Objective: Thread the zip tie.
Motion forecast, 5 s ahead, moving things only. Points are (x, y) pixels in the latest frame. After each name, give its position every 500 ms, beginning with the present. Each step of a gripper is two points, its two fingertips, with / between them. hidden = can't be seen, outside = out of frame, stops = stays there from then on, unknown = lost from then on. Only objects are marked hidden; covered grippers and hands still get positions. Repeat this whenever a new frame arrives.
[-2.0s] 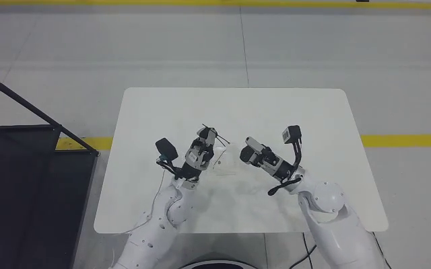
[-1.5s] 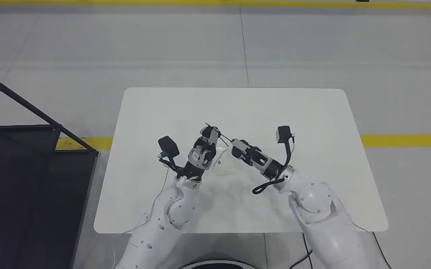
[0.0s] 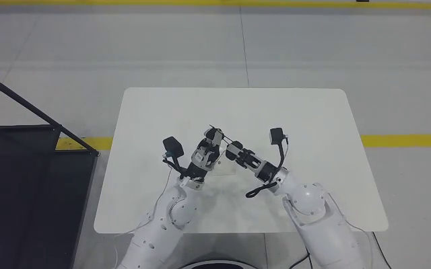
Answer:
black zip tie: (222, 136) (225, 135) (229, 135) (232, 136) (234, 143) (236, 149) (234, 157) (234, 157) (233, 158) (234, 157) (237, 154)
robot's left gripper: (219, 128)/(220, 129) (215, 127)/(222, 131) (209, 128)/(217, 133) (200, 130)/(206, 138) (196, 133)/(208, 146) (210, 140)/(203, 140) (219, 153)/(202, 148) (222, 153)/(214, 150) (221, 152)/(216, 150) stops
robot's right gripper: (227, 145)/(227, 145) (230, 143)/(230, 143) (235, 141)/(235, 141) (244, 149)/(244, 149) (247, 151)/(247, 151) (247, 160)/(247, 160) (246, 169)/(246, 169) (245, 167)/(245, 167) (244, 167)/(244, 167) (246, 164)/(246, 164) (266, 156)/(265, 156)

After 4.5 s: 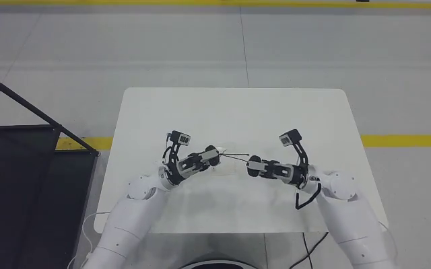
black zip tie: (234, 157) (237, 154) (240, 152) (243, 149) (236, 155) (229, 159) (226, 161) (225, 155) (227, 153) (228, 154) (228, 159)
robot's left gripper: (219, 151)/(218, 151) (218, 151)/(218, 150) (218, 151)/(218, 151) (219, 151)/(219, 151) (207, 148)/(188, 147) (196, 154)/(172, 157) (185, 146)/(169, 151) stops
robot's right gripper: (246, 164)/(246, 164) (266, 156)/(265, 156) (276, 151)/(276, 151) (269, 156)/(268, 156) (251, 168)/(251, 168) (242, 170)/(242, 170) (238, 176)/(238, 175) (239, 169)/(240, 169) (235, 167)/(235, 167) (231, 168)/(231, 168) (222, 171)/(234, 162)

